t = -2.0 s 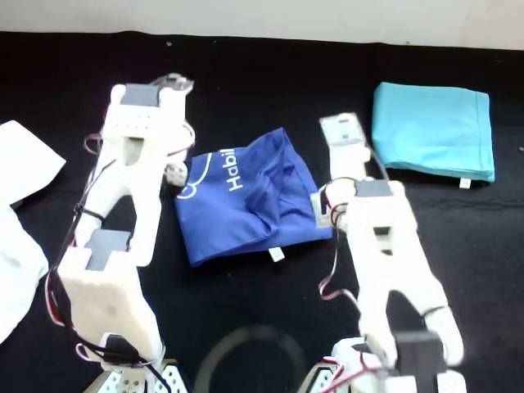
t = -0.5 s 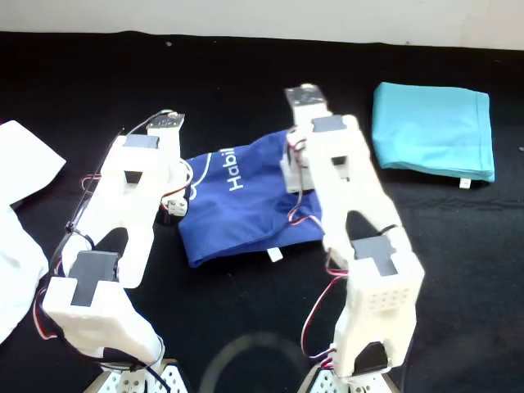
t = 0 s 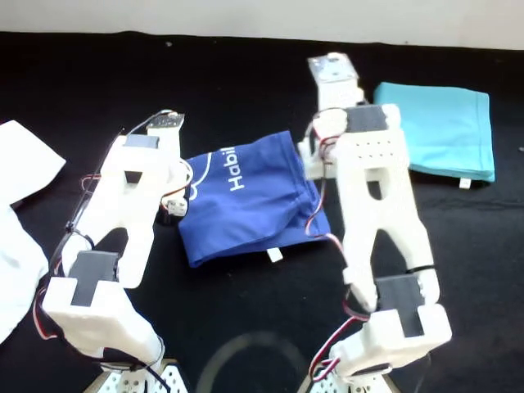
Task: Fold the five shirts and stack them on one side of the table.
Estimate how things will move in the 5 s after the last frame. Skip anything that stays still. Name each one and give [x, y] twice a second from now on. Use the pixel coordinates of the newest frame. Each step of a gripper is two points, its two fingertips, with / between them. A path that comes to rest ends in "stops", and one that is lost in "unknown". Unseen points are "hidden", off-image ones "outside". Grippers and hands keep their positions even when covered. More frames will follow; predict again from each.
blue printed shirt: [249, 200] [249, 200] [249, 200] [249, 200] [251, 202] [251, 203] [251, 204] [251, 204] [259, 201] [300, 189] [353, 163]
left gripper: [164, 220]/[173, 222] [164, 220]/[173, 222] [164, 220]/[173, 222] [164, 220]/[173, 222] [164, 220]/[173, 222] [156, 216]/[165, 217] [148, 212]/[156, 213] [135, 218]/[143, 218] [124, 226]/[132, 225] [125, 237]/[133, 236] [126, 244]/[134, 243]
right gripper: [321, 170]/[327, 170] [298, 206]/[305, 205] [327, 218]/[333, 217] [305, 205]/[311, 203] [308, 233]/[314, 232] [318, 207]/[325, 206] [329, 180]/[337, 180] [300, 189]/[316, 185] [287, 192]/[306, 184] [333, 167]/[344, 165] [385, 134]/[392, 135]

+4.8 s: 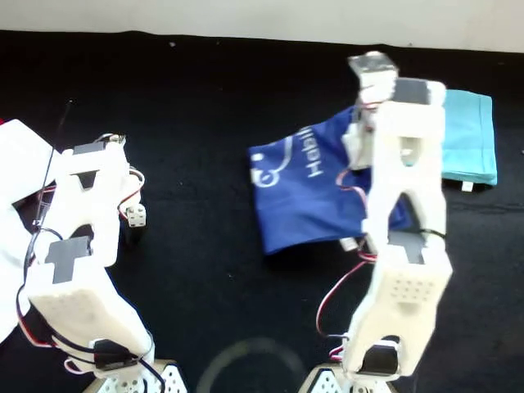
blue printed shirt: [324, 182] [396, 135] [434, 125] [447, 129] [449, 131] stops
right gripper: [360, 152]/[367, 153] [423, 106]/[429, 109] [472, 93]/[479, 96] [489, 106]/[495, 108] [491, 111]/[500, 115] [494, 116]/[506, 121] [487, 117]/[503, 124] [476, 117]/[495, 124] [474, 109]/[494, 117] [479, 97]/[500, 105] [459, 134]/[481, 141]

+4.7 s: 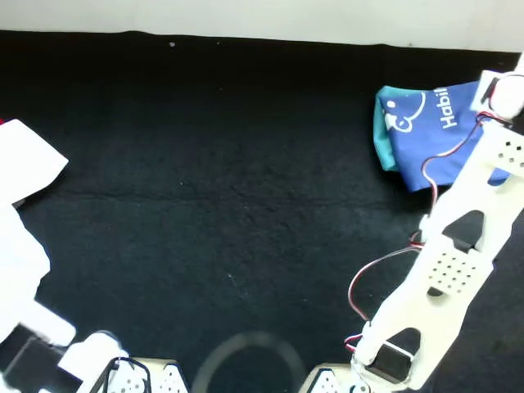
white printed shirt: [18, 225] [18, 225] [18, 225] [18, 225] [23, 221] [83, 213] [178, 205] [208, 221] [203, 219] [203, 219] [213, 213]
left gripper: outside outside outside [2, 259]/[7, 254] [27, 240]/[33, 237] [106, 219]/[112, 219] [210, 205]/[215, 208] [168, 208]/[201, 219] [92, 226]/[125, 223] [88, 226]/[120, 223] [88, 226]/[120, 223]
right gripper: [481, 92]/[502, 100] [444, 162]/[468, 169] [407, 233]/[433, 238] [393, 265]/[418, 270] [391, 267]/[415, 272] [388, 268]/[413, 273] [384, 270]/[409, 274] [369, 269]/[396, 270] [263, 267]/[286, 250] [255, 276]/[277, 257] [301, 241]/[308, 237]

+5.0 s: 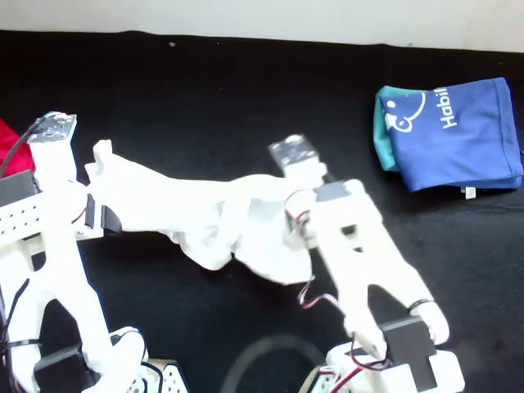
white printed shirt: [213, 213] [230, 212] [247, 211] [264, 210] [266, 210] [267, 210] [267, 210] [267, 210] [266, 207] [258, 207] [238, 208]
left gripper: [88, 226]/[120, 223] [145, 238]/[173, 241] [202, 249]/[225, 260] [259, 261]/[278, 278] [228, 231]/[239, 239] [224, 217]/[234, 225] [254, 235]/[271, 252] [270, 259]/[282, 271] [267, 248]/[273, 253] [213, 206]/[218, 209] [143, 186]/[149, 188]
right gripper: [301, 241]/[308, 237] [339, 235]/[346, 234] [377, 229]/[383, 230] [414, 223]/[421, 226] [413, 234]/[419, 237] [412, 241]/[418, 243] [412, 241]/[418, 243] [412, 241]/[418, 243] [412, 241]/[418, 243] [398, 251]/[404, 253] [350, 257]/[360, 256]

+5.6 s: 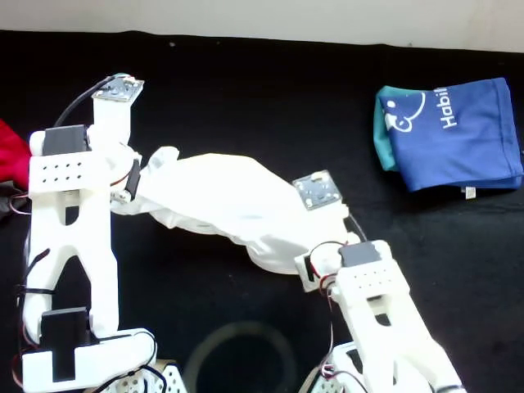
white printed shirt: [230, 207] [230, 207] [235, 211] [239, 214] [244, 218] [243, 220] stops
left gripper: [124, 188]/[130, 189] [124, 188]/[130, 189] [144, 216]/[151, 218] [165, 243]/[171, 246] [185, 271]/[192, 274] [175, 254]/[190, 259] [165, 237]/[188, 244] [152, 227]/[175, 234] [157, 251]/[182, 260] [169, 276]/[198, 287] [178, 283]/[198, 290]
right gripper: [307, 265]/[336, 255] [303, 264]/[329, 253] [328, 252]/[348, 245] [354, 241]/[367, 238] [379, 229]/[386, 230] stops

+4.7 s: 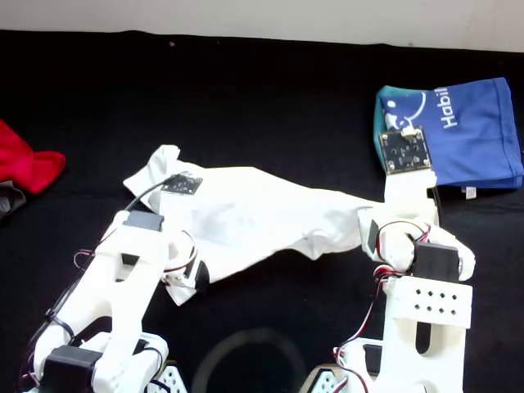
white printed shirt: [242, 222] [242, 222] [243, 217] [250, 189] [254, 161] [257, 150] [264, 160] [273, 178] [283, 201] [279, 256] [243, 204]
left gripper: [172, 281]/[203, 291] [182, 284]/[194, 288] [175, 274]/[183, 277] [143, 214]/[150, 215] [104, 155]/[112, 155] [78, 133]/[87, 133] [61, 135]/[73, 133] [46, 151]/[62, 145] [38, 181]/[57, 177] [45, 209]/[66, 216] [74, 174]/[85, 175]
right gripper: [379, 228]/[386, 229] [379, 228]/[386, 229] [380, 224]/[387, 225] [392, 171]/[399, 172] [409, 101]/[423, 102] [434, 62]/[453, 62] [465, 57]/[489, 57] [497, 78]/[520, 80] [522, 152]/[522, 155] [502, 198]/[505, 200] [394, 82]/[407, 81]

